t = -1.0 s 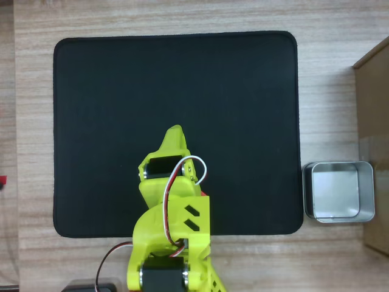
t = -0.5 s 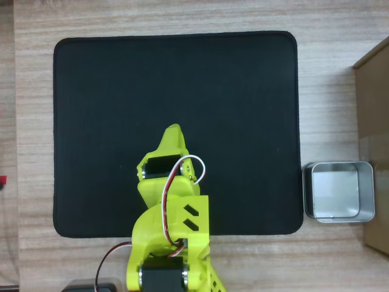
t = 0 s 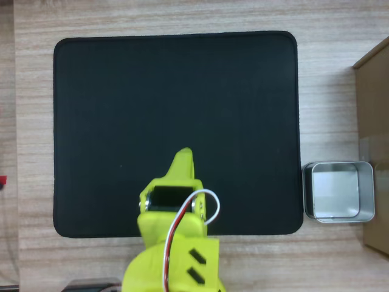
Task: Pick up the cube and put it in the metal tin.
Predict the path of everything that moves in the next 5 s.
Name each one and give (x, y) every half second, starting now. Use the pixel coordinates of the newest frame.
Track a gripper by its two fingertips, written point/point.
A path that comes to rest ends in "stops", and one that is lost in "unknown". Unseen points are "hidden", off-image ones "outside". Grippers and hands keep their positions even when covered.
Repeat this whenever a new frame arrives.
red cube: hidden hidden hidden hidden hidden hidden hidden (334, 181) (343, 182) (347, 182) (347, 182)
gripper: (186, 151)/(186, 151) (209, 164)/(209, 164) (206, 185)/(194, 183) (198, 196)/(178, 195) (201, 198)/(190, 197) (209, 167)/(199, 162) (285, 158)/(279, 148) (354, 198)/(354, 188) (363, 195)/(363, 180) (368, 164)/(369, 161) (306, 92)/(306, 92)

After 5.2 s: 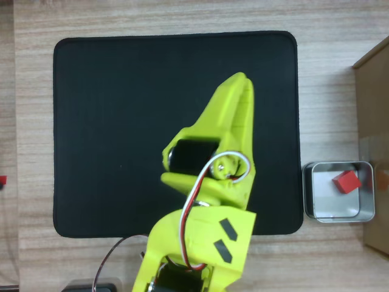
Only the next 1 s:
gripper: (246, 78)/(246, 78) (188, 98)/(188, 98) (185, 129)/(185, 129)

